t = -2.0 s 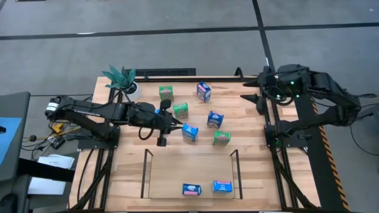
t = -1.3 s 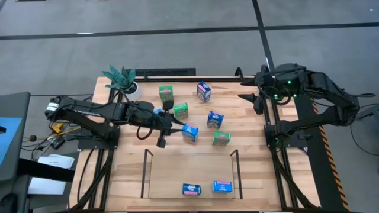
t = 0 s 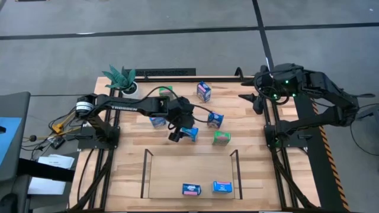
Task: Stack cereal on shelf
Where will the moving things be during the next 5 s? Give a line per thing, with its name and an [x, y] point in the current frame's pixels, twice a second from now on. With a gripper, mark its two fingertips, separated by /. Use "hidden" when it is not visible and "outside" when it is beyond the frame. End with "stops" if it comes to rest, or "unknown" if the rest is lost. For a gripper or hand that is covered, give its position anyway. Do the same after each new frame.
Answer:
light blue cereal box: [190, 132] [190, 132] [190, 132] [191, 132] [191, 131] [194, 124] [203, 138] [211, 152] [215, 161] [215, 162] [218, 164]
robot's left gripper: [194, 124]/[190, 135] [194, 123]/[189, 134] [194, 125]/[189, 135] [192, 126]/[189, 133] [192, 127]/[190, 131] [195, 120]/[194, 125] [199, 128]/[198, 134] [213, 145]/[212, 151] [213, 154]/[214, 160] [216, 161]/[216, 167] [219, 161]/[219, 166]

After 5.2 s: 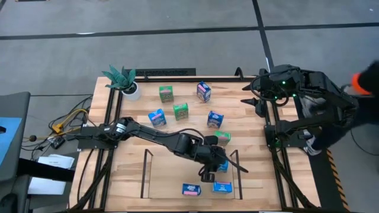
robot's left gripper: [221, 160]/[220, 166] [221, 163]/[220, 169] [221, 164]/[220, 169] [221, 167]/[220, 172] [221, 162]/[221, 170] [222, 162]/[221, 172] [222, 162]/[221, 175] [217, 155]/[217, 169] [185, 120]/[188, 133] [156, 103]/[160, 114] [149, 105]/[153, 115]

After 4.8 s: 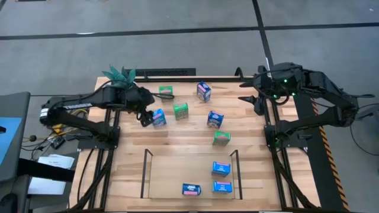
light blue cereal box: [157, 118] [157, 118] [157, 118] [157, 118] [157, 118] [157, 118] [157, 118] [163, 118] [179, 124] [200, 135] [219, 146]
robot's left gripper: [149, 102]/[153, 113] [150, 107]/[155, 117] [152, 107]/[156, 118] [150, 111]/[155, 121] [150, 110]/[155, 120] [150, 110]/[154, 120] [151, 112]/[154, 118] [155, 112]/[158, 118] [168, 113]/[170, 119] [195, 126]/[197, 134] [215, 139]/[215, 148]

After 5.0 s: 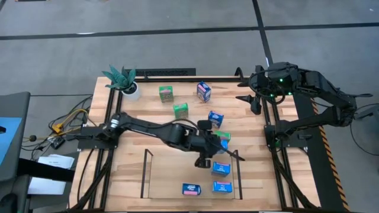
light blue cereal box: [219, 146] [224, 151] [224, 155] [225, 156] stops
robot's left gripper: [215, 139]/[215, 148] [221, 144]/[220, 152] [222, 148]/[222, 156] [223, 148]/[223, 156] [224, 148]/[224, 156] [223, 149]/[224, 157] [221, 150]/[222, 158] [218, 147]/[220, 160] [215, 146]/[216, 159] [204, 134]/[207, 147] [185, 109]/[189, 124]

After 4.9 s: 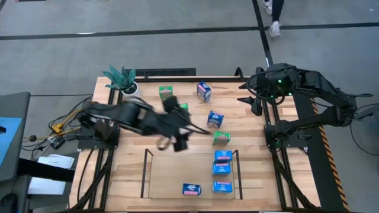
dark blue cereal box: [215, 120] [215, 120] [215, 120] [215, 120] [215, 120] [215, 120] [215, 120] [215, 120] [215, 120] [204, 118] [188, 127]
robot's left gripper: [191, 114]/[195, 129] [176, 103]/[180, 117] [194, 99]/[195, 111] [210, 102]/[208, 113] [216, 107]/[214, 118] [214, 109]/[212, 120] [213, 112]/[211, 122] [213, 112]/[211, 121] [213, 114]/[212, 119] [204, 108]/[204, 114] [178, 119]/[178, 126]
robot's right gripper: [237, 100]/[239, 88] [236, 99]/[238, 88] [228, 101]/[231, 90] [229, 99]/[232, 88] [232, 92]/[235, 81] stops

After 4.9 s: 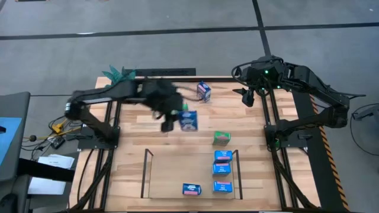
dark blue cereal box: [188, 121] [185, 151] [188, 168] [191, 171] stops
robot's left gripper: [184, 113]/[184, 120] [171, 146]/[172, 153] [186, 163]/[185, 170] [189, 165]/[187, 172] [186, 165]/[185, 172] [188, 165]/[187, 173] [189, 165]/[187, 174] [184, 163]/[183, 172] [169, 167]/[169, 169] [176, 169]/[176, 169] [181, 169]/[181, 169]

